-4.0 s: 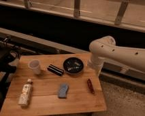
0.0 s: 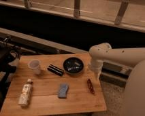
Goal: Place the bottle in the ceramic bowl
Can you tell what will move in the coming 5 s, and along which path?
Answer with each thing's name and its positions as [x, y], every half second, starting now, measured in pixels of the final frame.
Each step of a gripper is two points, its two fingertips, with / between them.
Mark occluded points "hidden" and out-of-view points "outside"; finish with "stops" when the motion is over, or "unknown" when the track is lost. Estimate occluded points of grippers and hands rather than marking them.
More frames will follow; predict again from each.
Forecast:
robot's right gripper: [86, 72]/[98, 79] [80, 71]/[92, 78] [62, 72]/[75, 76] [57, 75]/[70, 80] [63, 75]/[76, 79] [62, 74]/[74, 78] [62, 75]/[75, 78] [46, 76]/[60, 76] [37, 75]/[51, 75] [33, 79]/[48, 78] [31, 80]/[46, 79]

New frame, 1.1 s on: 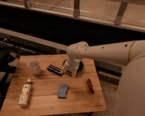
robot's right gripper: [60, 73]/[73, 77] [59, 75]/[71, 79] [62, 75]/[75, 79] [62, 75]/[75, 79] [60, 75]/[73, 78] [43, 75]/[57, 76] [37, 75]/[51, 75] [33, 79]/[48, 78] [31, 80]/[46, 79] [30, 82]/[44, 80] [18, 85]/[34, 82]

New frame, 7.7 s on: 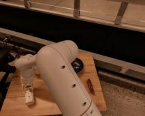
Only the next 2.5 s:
white-capped plastic bottle: [29, 94] [30, 92] [30, 89] [36, 80] [42, 71] [46, 66]
robot's right gripper: [28, 89]/[29, 89] [29, 88]/[30, 88] [29, 85]/[30, 85] [30, 82]/[31, 82] [37, 70]/[38, 70] [50, 61]/[52, 61]

